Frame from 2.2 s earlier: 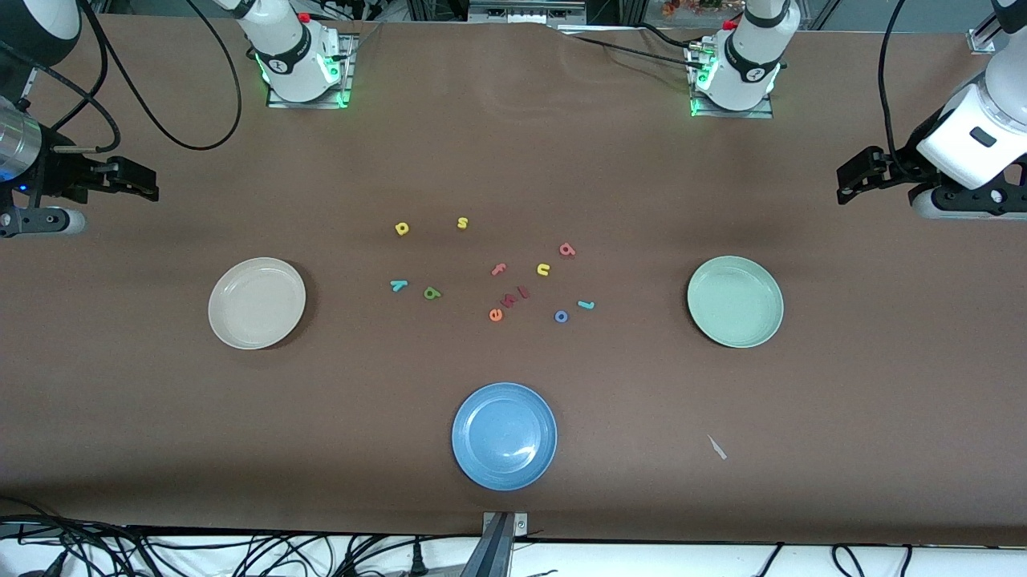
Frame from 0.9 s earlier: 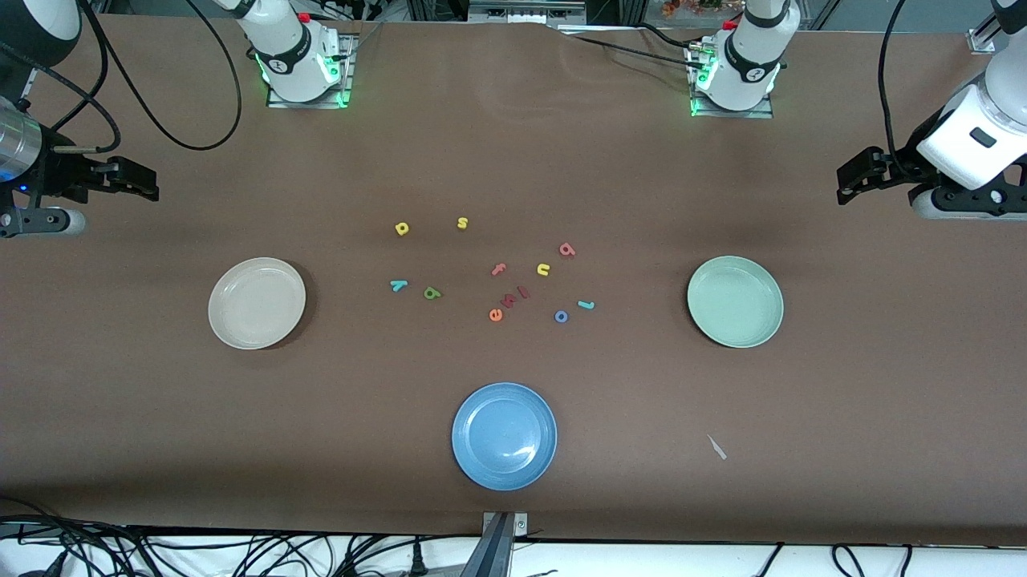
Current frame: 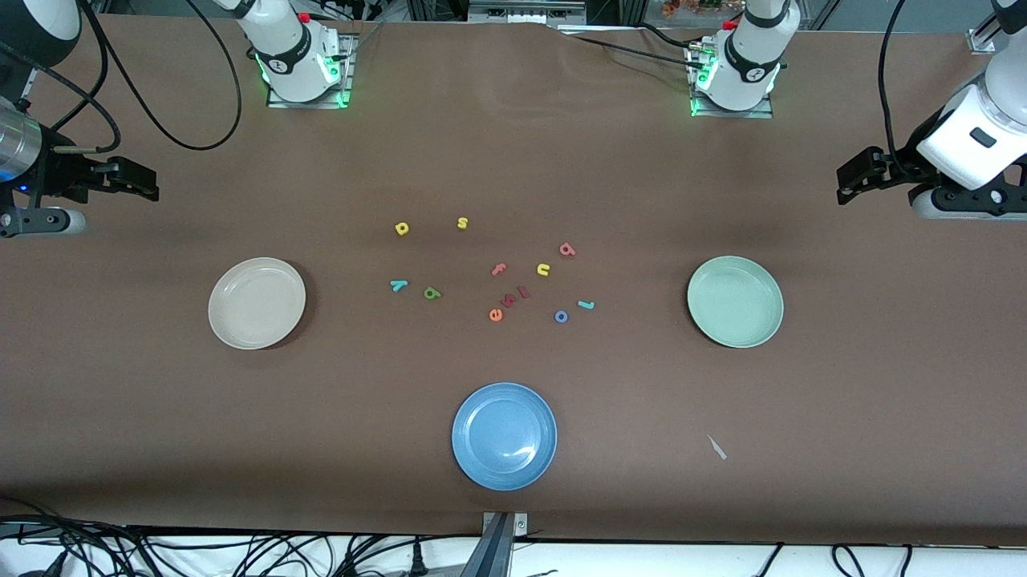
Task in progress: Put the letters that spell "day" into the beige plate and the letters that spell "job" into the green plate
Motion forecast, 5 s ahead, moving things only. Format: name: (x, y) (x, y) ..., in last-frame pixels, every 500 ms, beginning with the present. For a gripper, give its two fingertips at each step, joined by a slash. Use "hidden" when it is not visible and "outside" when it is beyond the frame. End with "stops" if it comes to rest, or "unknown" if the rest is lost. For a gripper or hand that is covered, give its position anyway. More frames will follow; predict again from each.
robot's left gripper: (841, 197)/(906, 198) (841, 197)/(906, 198) (841, 197)/(906, 198) (841, 198)/(906, 198) (841, 198)/(906, 198) (841, 198)/(906, 198) (841, 198)/(906, 198) (841, 198)/(906, 198) (841, 198)/(906, 198) (834, 198)/(899, 200) (812, 199)/(875, 198)
robot's right gripper: (90, 197)/(154, 195) (90, 197)/(154, 195) (90, 197)/(154, 195) (90, 197)/(154, 195) (90, 197)/(154, 195) (90, 197)/(154, 195) (89, 197)/(154, 195) (89, 197)/(154, 195) (90, 198)/(154, 196) (94, 198)/(157, 196) (132, 215)/(190, 209)

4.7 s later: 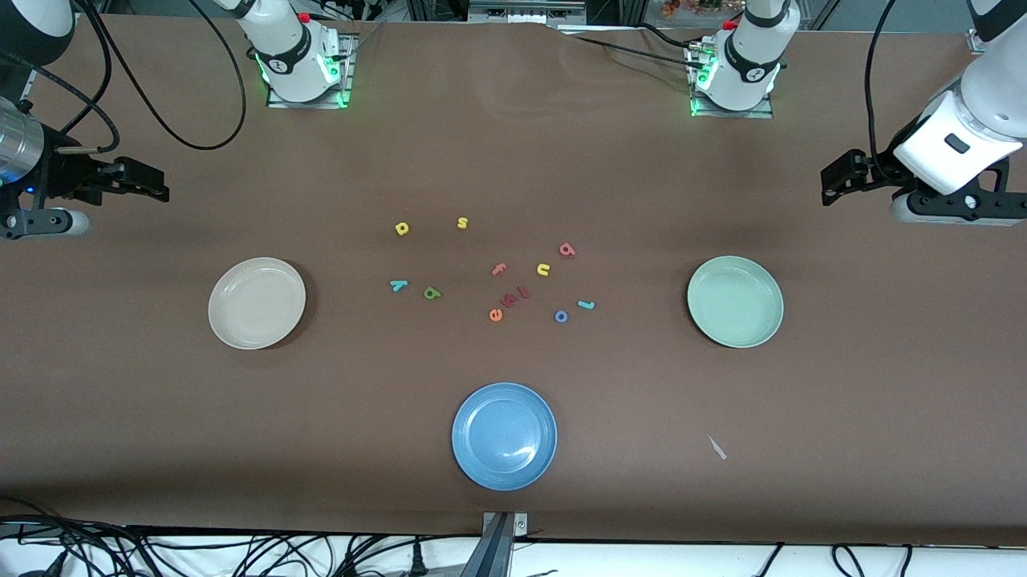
robot's left gripper: (826, 199)/(890, 201) (802, 199)/(863, 194) (776, 214)/(832, 200) (697, 258)/(744, 233) (619, 273)/(658, 243) (585, 288)/(615, 254) (583, 298)/(596, 279) (583, 316)/(593, 300) (578, 310)/(586, 296) stops
robot's right gripper: (104, 200)/(165, 196) (165, 229)/(219, 221) (204, 230)/(256, 220) (239, 219)/(288, 207) (299, 212)/(344, 199) (352, 212)/(395, 201) (379, 221)/(417, 208) (383, 227)/(418, 212) (386, 232)/(421, 218) (390, 233)/(417, 221) (394, 232)/(412, 225)

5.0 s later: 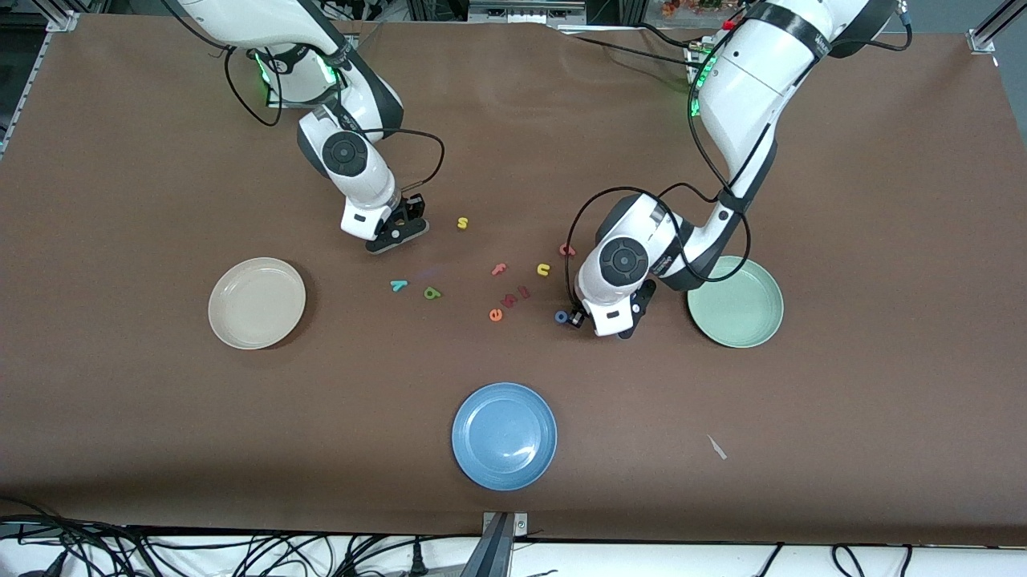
robot's left gripper: (578, 308)/(583, 298) (580, 308)/(582, 305) (599, 300)/(601, 297) (654, 301)/(657, 298) (709, 294)/(712, 291) (744, 295)/(747, 294) (725, 289)/(728, 287) (723, 288)/(726, 286) (712, 293)/(738, 281) (641, 263)/(681, 245) (582, 233)/(622, 216)
robot's right gripper: (393, 232)/(412, 224) (398, 231)/(409, 226) (384, 236)/(395, 231) (293, 264)/(304, 257) (259, 287)/(272, 272) (270, 286)/(296, 250) (330, 278)/(358, 243) (397, 279)/(428, 248) (409, 315)/(431, 279) (422, 313)/(441, 278) (427, 309)/(443, 279)

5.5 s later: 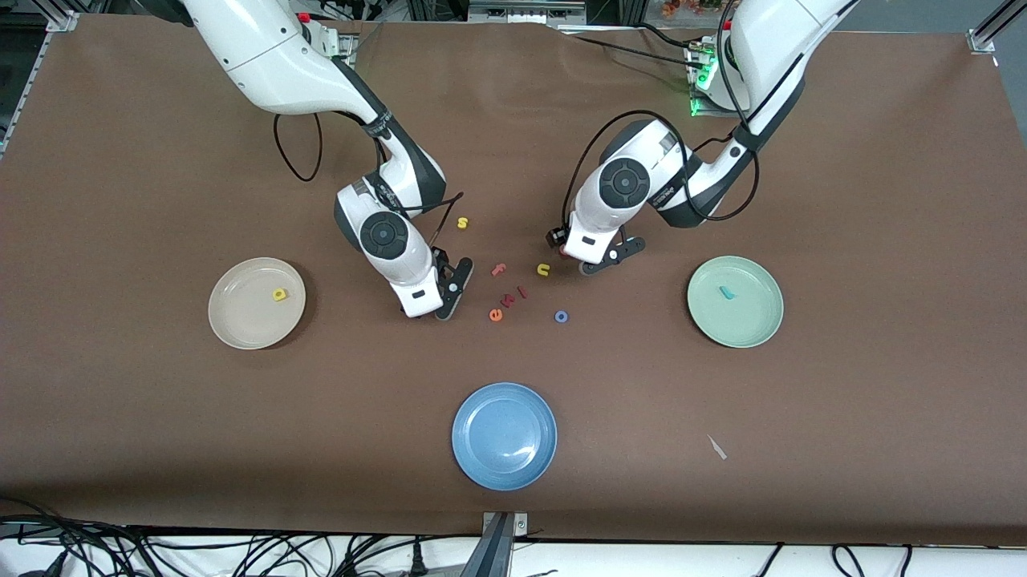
robot's left gripper: (559, 241)/(591, 225) (554, 245)/(577, 233) (558, 251)/(575, 242) (556, 252)/(573, 243) (556, 253)/(571, 244) (559, 252)/(568, 247) (587, 247)/(597, 242) (658, 264)/(670, 260) (740, 283)/(752, 280) (741, 279)/(752, 277) (740, 281)/(763, 277)
robot's right gripper: (425, 308)/(440, 279) (424, 307)/(437, 281) (423, 305)/(434, 284) (425, 302)/(433, 286) (426, 301)/(432, 289) (426, 300)/(432, 290) (367, 285)/(376, 275) (269, 287)/(281, 280) (250, 300)/(263, 295) (251, 292)/(289, 281) (341, 258)/(380, 272)

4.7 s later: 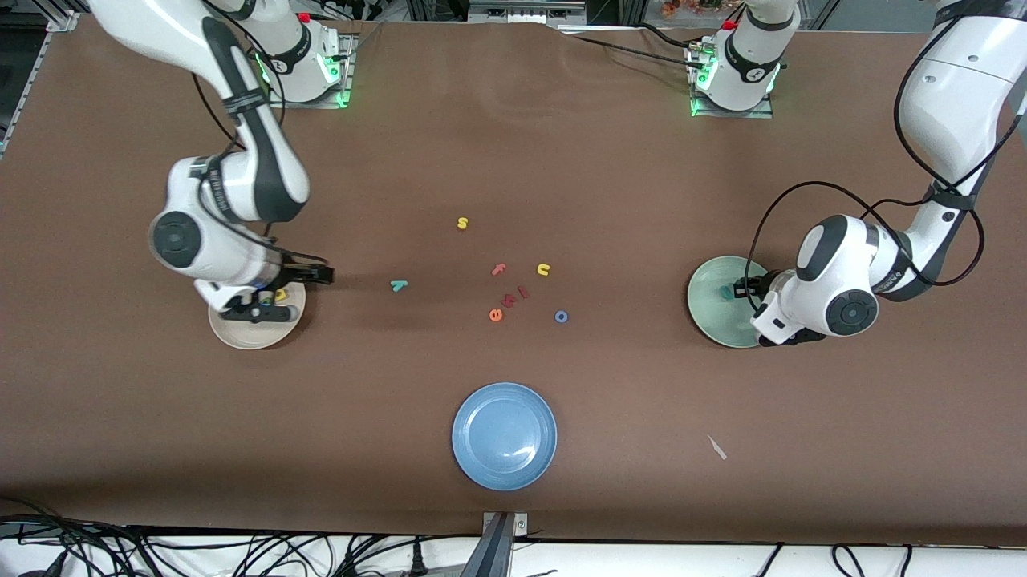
robot's left gripper: (744, 279)/(755, 277) (733, 285)/(770, 280) (691, 279)/(734, 269) (617, 275)/(656, 258) (577, 292)/(605, 274) (559, 310)/(583, 292) (554, 320)/(576, 303) (556, 322)/(575, 308) (560, 319)/(569, 313) (566, 323)/(575, 317) (593, 319)/(602, 313)
robot's right gripper: (284, 279)/(326, 280) (371, 248)/(410, 266) (376, 244)/(410, 270) (415, 254)/(439, 286) (398, 266)/(419, 297) (390, 268)/(410, 299) (387, 269)/(407, 296) (393, 277)/(403, 291) (395, 281)/(401, 288) (370, 273)/(378, 278) (280, 281)/(290, 281)

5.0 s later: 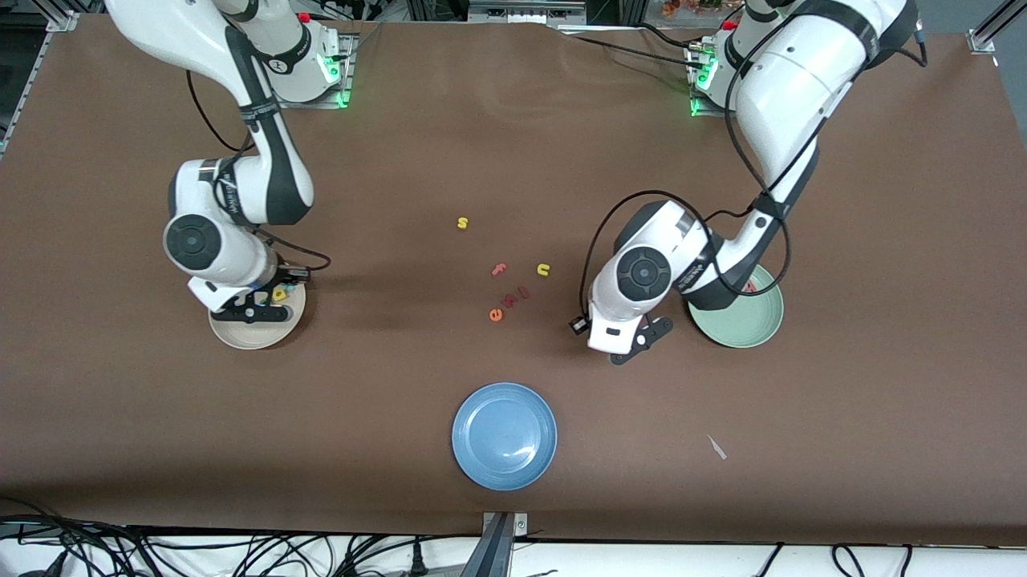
robot's left gripper: (590, 319)/(599, 313) (647, 321)/(658, 316) (682, 310)/(692, 306) (706, 304)/(716, 301) (704, 304)/(726, 299) (709, 297)/(754, 290) (720, 268)/(775, 267) (743, 256)/(800, 266) (786, 226)/(849, 237) (817, 221)/(880, 226) (832, 195)/(895, 200)
robot's right gripper: (284, 280)/(294, 281) (231, 292)/(254, 285) (251, 285)/(294, 275) (259, 277)/(304, 271) (263, 282)/(310, 274) (251, 283)/(299, 272) (187, 269)/(244, 258) (142, 223)/(203, 223) (88, 197)/(150, 201) (86, 190)/(148, 193) (85, 191)/(148, 191)

